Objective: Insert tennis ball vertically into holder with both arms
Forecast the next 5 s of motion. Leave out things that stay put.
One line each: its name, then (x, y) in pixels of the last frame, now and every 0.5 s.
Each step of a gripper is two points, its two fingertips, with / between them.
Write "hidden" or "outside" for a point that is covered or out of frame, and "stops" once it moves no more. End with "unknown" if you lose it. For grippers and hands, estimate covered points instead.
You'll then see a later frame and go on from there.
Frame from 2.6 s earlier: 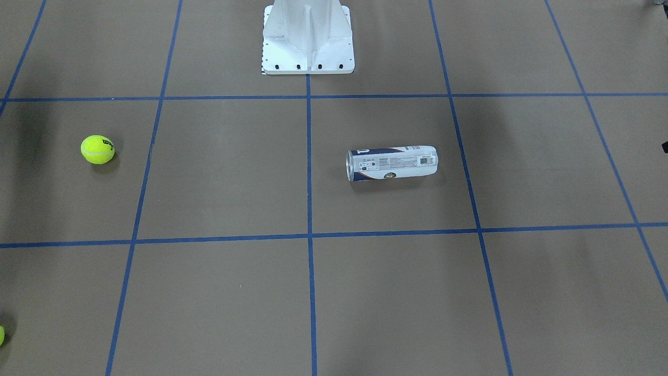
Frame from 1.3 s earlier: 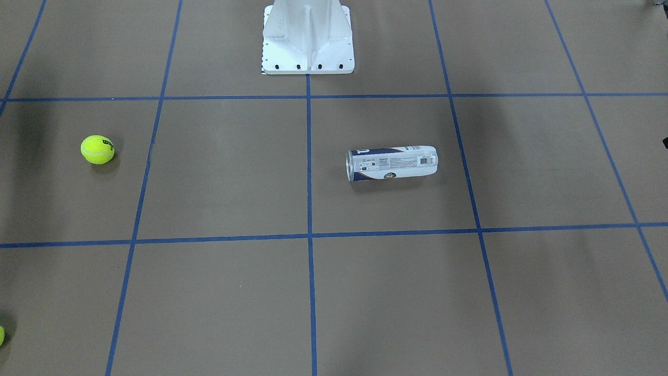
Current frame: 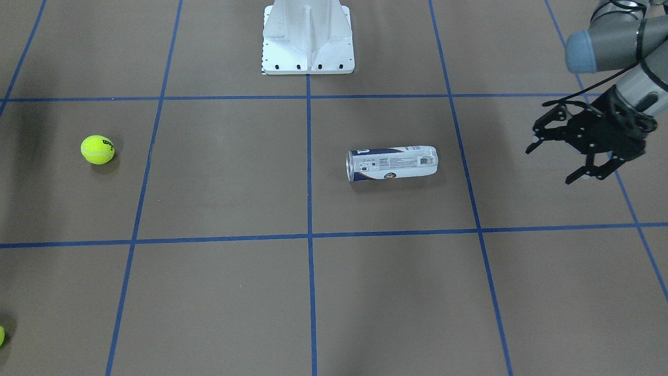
robot's left gripper: (566, 180)/(529, 153) (446, 172)/(424, 137) (391, 167)/(381, 132) (355, 175)/(350, 143) (355, 175)/(351, 144) (351, 176)/(348, 147) (351, 181)/(348, 152) (353, 183)/(349, 154) stops

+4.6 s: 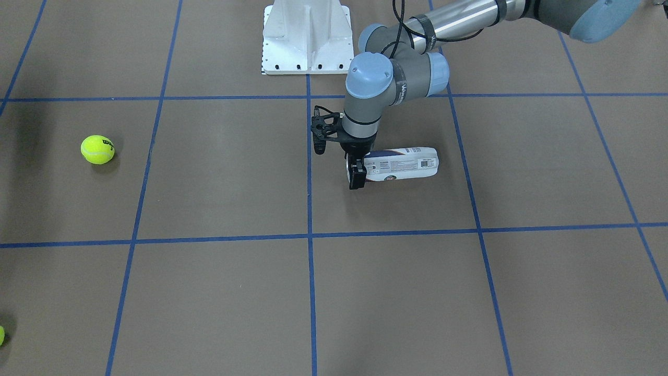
white and navy tennis ball can: (392, 164) (390, 164) (388, 163) (368, 156) (342, 147) (320, 142) (300, 139) (290, 138) (293, 140) stops
robot's left gripper: (353, 185)/(349, 158) (353, 185)/(350, 159) (350, 183)/(347, 159) (336, 172)/(332, 149) (310, 160)/(297, 134) (292, 146)/(269, 118) (294, 145)/(267, 116) (299, 145)/(272, 117) stops
robot's right gripper: outside outside outside outside outside outside (4, 160)/outside (71, 144)/(31, 149) (101, 133)/(64, 138) (113, 136)/(76, 141) (118, 145)/(82, 150)

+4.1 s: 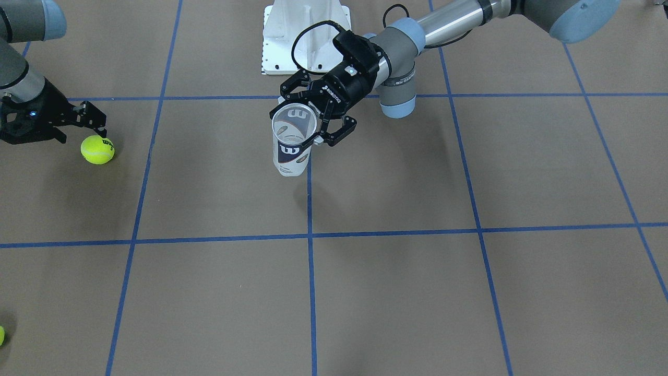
yellow tennis ball: (98, 149) (99, 148) (99, 147) (100, 146) (114, 137) (146, 127) (175, 119) (198, 115) (221, 110) (239, 106) (253, 101)
robot's left gripper: (300, 147)/(274, 119) (300, 147)/(274, 119) (301, 147)/(275, 120) (302, 149)/(276, 122) (308, 154)/(284, 128) (309, 151)/(285, 126) (305, 146)/(282, 122) (302, 136)/(281, 113) stops
robot's right gripper: (107, 133)/(69, 138) (114, 137)/(77, 142) (119, 146)/(84, 152) (120, 148)/(95, 153) (131, 137)/(103, 141) (170, 131)/(140, 133) (211, 117)/(180, 118) (235, 110)/(204, 111) (249, 112)/(218, 113) (261, 113)/(230, 113) (275, 109)/(244, 109)

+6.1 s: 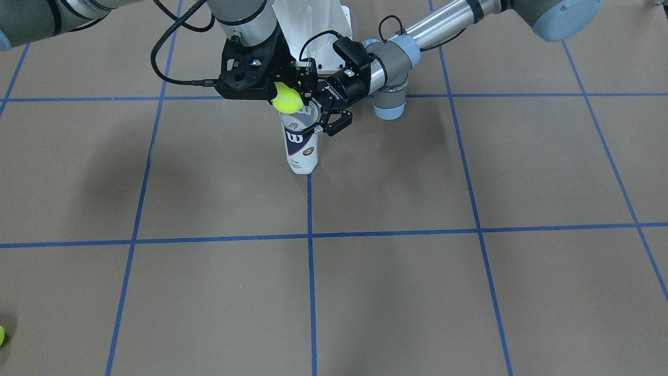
robot's right gripper: (307, 103)/(277, 102) (310, 104)/(280, 103) (312, 104)/(281, 103) (317, 102)/(275, 102) (261, 142)/(219, 136) (121, 242)/(76, 229) (41, 317)/outside (15, 332)/outside (5, 335)/outside (3, 337)/outside (1, 339)/outside

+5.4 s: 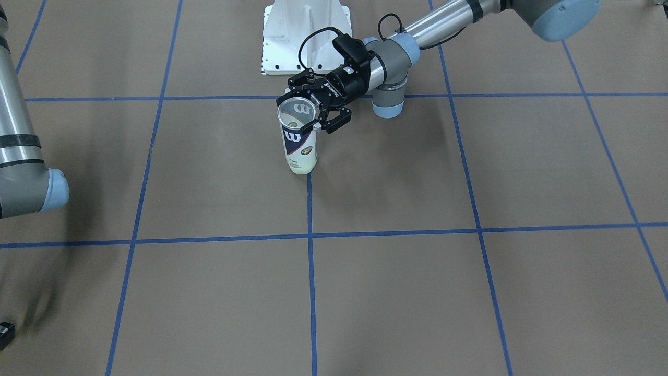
yellow tennis ball: hidden hidden hidden (263, 107) (274, 108) (286, 110) (297, 112) (298, 120) (298, 127) (299, 134) (299, 134)
robot's left gripper: (301, 130)/(279, 104) (301, 130)/(279, 104) (301, 130)/(279, 104) (301, 130)/(279, 104) (301, 130)/(279, 104) (301, 130)/(279, 104) (301, 130)/(279, 104) (301, 129)/(279, 103) (327, 105)/(303, 76) (391, 142)/(358, 112) (449, 226)/(413, 206)
robot's right gripper: (0, 342)/outside (52, 329)/(24, 314) (202, 205)/(178, 191) (274, 116)/(249, 107) (297, 99)/(272, 91) (306, 101)/(280, 93) (310, 102)/(280, 93) (312, 102)/(276, 92) (285, 121)/(249, 109) (207, 162)/(169, 150) (119, 200)/(74, 190)

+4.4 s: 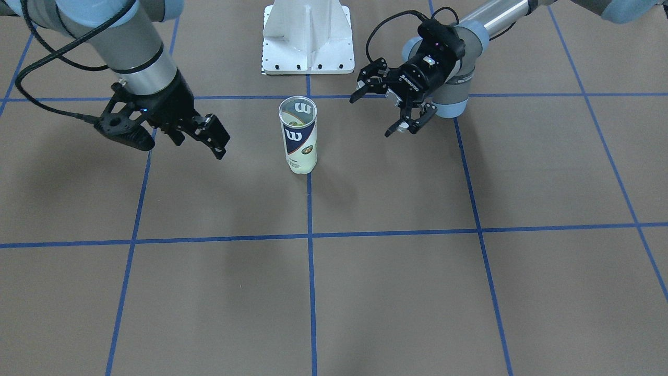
robot's left gripper: (379, 126)/(348, 96) (439, 213)/(402, 190) (529, 262)/(497, 248) (666, 247)/(622, 235) outside outside outside outside outside outside outside
robot's right gripper: (223, 154)/(186, 142) (133, 194)/(89, 183) (59, 226)/(10, 217) outside outside outside outside outside outside outside outside

